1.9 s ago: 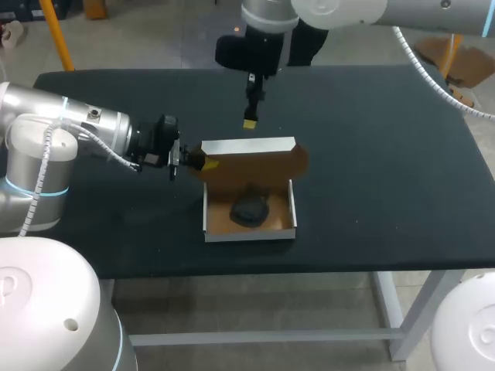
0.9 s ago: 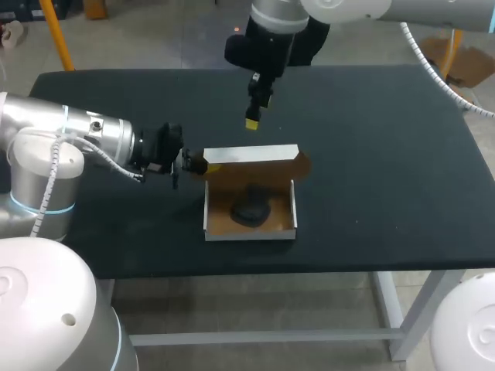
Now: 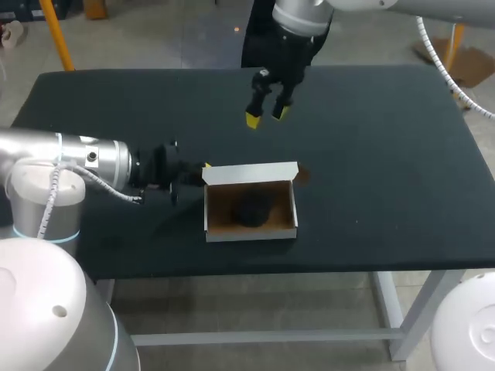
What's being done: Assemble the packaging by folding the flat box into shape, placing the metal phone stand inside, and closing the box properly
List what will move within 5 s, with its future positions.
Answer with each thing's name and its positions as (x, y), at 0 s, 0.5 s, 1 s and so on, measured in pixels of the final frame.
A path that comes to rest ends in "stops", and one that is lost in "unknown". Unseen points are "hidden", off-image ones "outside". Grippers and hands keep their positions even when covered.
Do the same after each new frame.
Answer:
white cardboard box: (251, 202) (251, 207) (251, 209) stops
robot's left gripper: (212, 175) (212, 180) (212, 186) (212, 189) (212, 191) (212, 194) (213, 198) (213, 198) (212, 200) (206, 200) (184, 206)
robot's right gripper: (267, 118) (270, 120) (274, 129) (289, 142) (291, 149) (292, 164) (298, 181) (299, 188) stops

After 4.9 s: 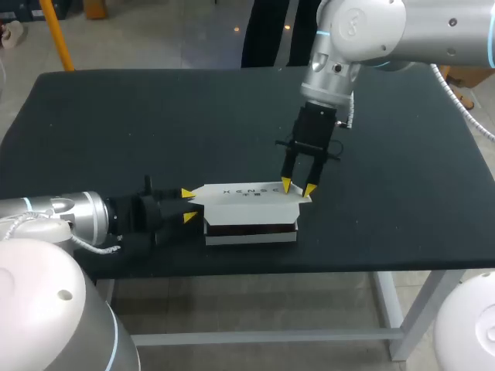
robot's left gripper: (188, 204) (162, 187) (150, 177) (166, 169) (176, 162) (188, 153) (193, 158) (196, 171) (203, 184) (202, 196) (204, 199)
robot's right gripper: (299, 191) (298, 192) (299, 194) (300, 196) (300, 196) (301, 197) (300, 198) (301, 200) stops

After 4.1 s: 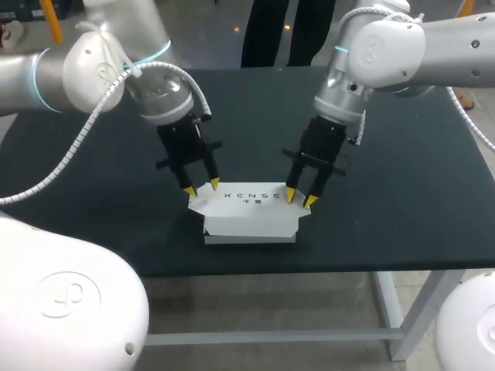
robot's left gripper: (203, 187) (203, 197) (205, 200) (205, 200) (205, 200) (202, 203) (203, 206) (202, 209) (200, 210) stops
robot's right gripper: (301, 201) (302, 202) (302, 203) (303, 205) (303, 205) (303, 206) (302, 205) (300, 208) (300, 210) stops

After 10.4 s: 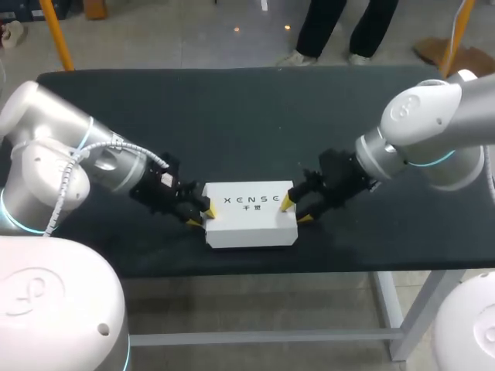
robot's left gripper: (203, 215) (204, 214) (205, 213) (204, 209) (204, 206) (205, 206) (205, 204) (205, 201) (206, 198) (207, 195) (207, 191)
robot's right gripper: (295, 212) (295, 209) (295, 207) (295, 206) (295, 204) (294, 198) (294, 198) (294, 197) (294, 194) (295, 191) (294, 189)

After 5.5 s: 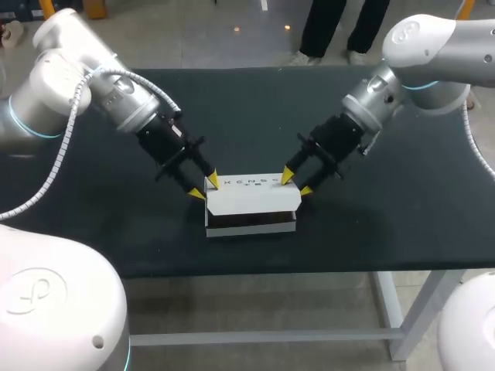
robot's left gripper: (207, 188) (208, 187) (208, 185) (207, 183) (206, 181) stops
robot's right gripper: (294, 188) (293, 186) (293, 183) (291, 180) (291, 178) (289, 177) stops

